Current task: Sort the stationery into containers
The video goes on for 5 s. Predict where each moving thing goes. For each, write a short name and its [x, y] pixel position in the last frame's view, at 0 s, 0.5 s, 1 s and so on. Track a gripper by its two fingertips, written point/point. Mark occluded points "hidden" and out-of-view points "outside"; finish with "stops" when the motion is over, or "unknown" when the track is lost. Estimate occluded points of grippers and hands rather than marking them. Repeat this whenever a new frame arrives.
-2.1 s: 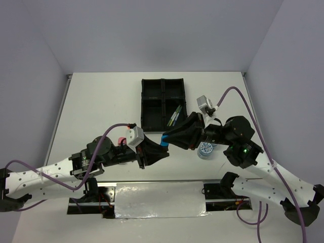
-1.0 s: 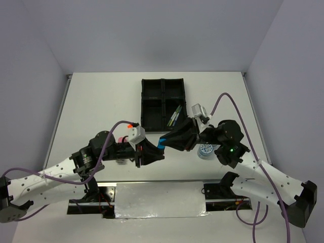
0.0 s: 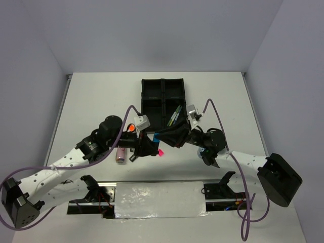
blue-capped black highlighter: [155, 143] [151, 132] [151, 116] [152, 108] hidden [155, 116] stops
robot's left gripper: [158, 147]/[159, 150] [154, 139]/[155, 141] [152, 121]/[154, 123] [152, 111]/[155, 111] [150, 116]/[152, 115] [146, 110]/[160, 110] [124, 127]/[140, 127] [123, 154]/[138, 155] [131, 153]/[144, 156] [132, 151]/[145, 154] [134, 149]/[146, 152]
robot's right gripper: [154, 137]/[154, 135] [154, 128]/[155, 125] [161, 112]/[169, 110] [182, 108]/[195, 107] [187, 120]/[199, 118] [185, 124]/[197, 121] [177, 126]/[191, 122] [172, 132]/[185, 127] [175, 134]/[189, 127] stops

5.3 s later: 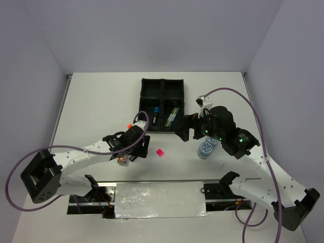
orange-tipped black highlighter: [137, 154] [138, 154] [140, 154] hidden hidden hidden [135, 132] hidden [88, 121] [94, 120] [94, 120]
robot's left gripper: [135, 149]/[147, 153] [136, 151]/[147, 154] [133, 153]/[145, 157] [135, 157]/[145, 160] [138, 156]/[146, 158] [138, 158]/[144, 160] [123, 130]/[129, 130] [88, 125]/[94, 123] [90, 128]/[96, 127] [94, 127]/[100, 126] [94, 127]/[100, 127]
robot's right gripper: [176, 132]/[190, 126] [176, 132]/[190, 126] [176, 133]/[190, 128] [176, 133]/[190, 128] [176, 133]/[190, 128] [177, 133]/[191, 127] [168, 114]/[184, 112] [121, 120]/[134, 113] [123, 127]/[133, 120] [125, 128]/[133, 123] [126, 131]/[133, 127]

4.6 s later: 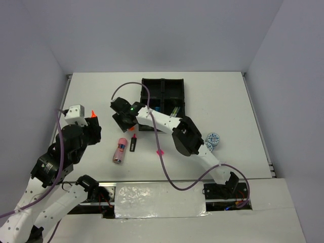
orange-tipped black highlighter: [94, 120] [94, 120] [98, 121] [130, 128] [155, 139] [162, 150] [160, 152] [158, 152] [157, 151] [158, 147] [159, 143]
orange highlighter cap: [131, 128] [131, 129] [130, 129] [152, 118] [169, 116] [172, 129] [166, 135] [160, 136] [160, 136] [160, 134] [161, 132]
robot's left gripper: [94, 127]/[100, 126] [94, 127]/[100, 127] [97, 128]/[103, 127] [119, 126]/[123, 128] [160, 145]/[160, 149] [161, 151]/[159, 157] [162, 153]/[159, 160] [159, 154]/[156, 160] [159, 151]/[156, 158] [158, 148]/[156, 155] [157, 142]/[156, 149]
robot's right gripper: [125, 130]/[133, 124] [127, 131]/[132, 127] [126, 130]/[130, 127] [149, 95]/[155, 93] [163, 118]/[167, 116] [171, 134]/[171, 127] [161, 140]/[160, 133] [159, 137]/[159, 130] [158, 139]/[157, 132] [156, 139]/[155, 132] [152, 144]/[152, 135]

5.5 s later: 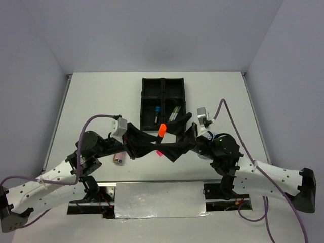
orange-tipped black highlighter: [159, 139] [156, 130] [153, 123] [152, 124] [156, 133] [159, 143] stops
orange highlighter cap: [162, 130] [158, 122] [155, 115] [154, 116] [157, 126] [160, 135] [160, 138] stops
robot's left gripper: [159, 139]/[160, 145] [153, 128]/[156, 134] [151, 125]/[155, 130] [146, 120]/[157, 135] [155, 135]/[157, 156] [165, 144]/[164, 154] [164, 148]/[164, 149] [158, 145]/[158, 147] [162, 148]/[162, 151] stops
robot's right gripper: [153, 144]/[156, 125] [148, 134]/[158, 120] [144, 122]/[150, 118] [146, 121]/[149, 119] [156, 140]/[156, 135] [156, 147]/[155, 142] [153, 143]/[152, 139] [155, 150]/[157, 128] [158, 144]/[160, 121] [154, 136]/[155, 129] [153, 135]/[154, 132]

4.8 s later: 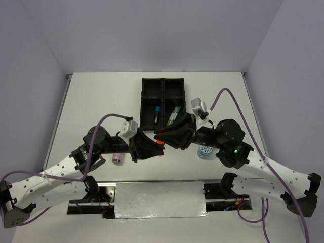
orange-tipped black highlighter: [159, 146] [158, 140] [157, 126] [158, 112] hidden hidden [146, 119] stops
orange highlighter cap: [160, 139] [160, 133] [159, 120] [159, 106] hidden hidden hidden [146, 113] stops
robot's left gripper: [164, 149]/[164, 152] [160, 145]/[160, 147] [159, 131]/[160, 133] [158, 115]/[160, 116] [150, 117]/[151, 117] [146, 114]/[157, 115] [141, 121]/[158, 124] [130, 146]/[145, 149] [129, 145]/[143, 147] [129, 139]/[143, 141] [126, 142]/[138, 140]
robot's right gripper: [154, 135]/[154, 132] [153, 131]/[153, 129] [151, 123]/[157, 116] [188, 92]/[204, 91] [191, 111]/[207, 110] [182, 118]/[198, 116] [178, 123]/[193, 120] [174, 126]/[188, 123] [172, 129]/[186, 125] [169, 129]/[183, 126] [167, 130]/[180, 126]

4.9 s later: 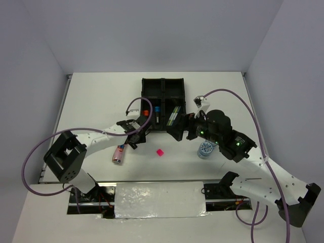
pink-tipped black highlighter: hidden hidden hidden hidden hidden hidden [144, 160] hidden [135, 155] [120, 140] [114, 140]
robot's left gripper: [127, 140]/[139, 139] [127, 143]/[138, 139] [129, 143]/[137, 140] [133, 142]/[138, 140] [139, 161]/[145, 160] [133, 164]/[146, 163] [136, 161]/[148, 159] [139, 160]/[144, 158] [137, 157]/[142, 157] [113, 142]/[119, 142] [113, 142]/[118, 143]
robot's right gripper: [168, 130]/[181, 126] [167, 131]/[180, 126] [167, 131]/[180, 126] [166, 132]/[179, 126] [166, 132]/[179, 126] [165, 132]/[178, 127] [165, 132]/[178, 127] [166, 135]/[179, 129] [164, 152]/[178, 145] [156, 154]/[166, 148] [155, 153]/[161, 149]

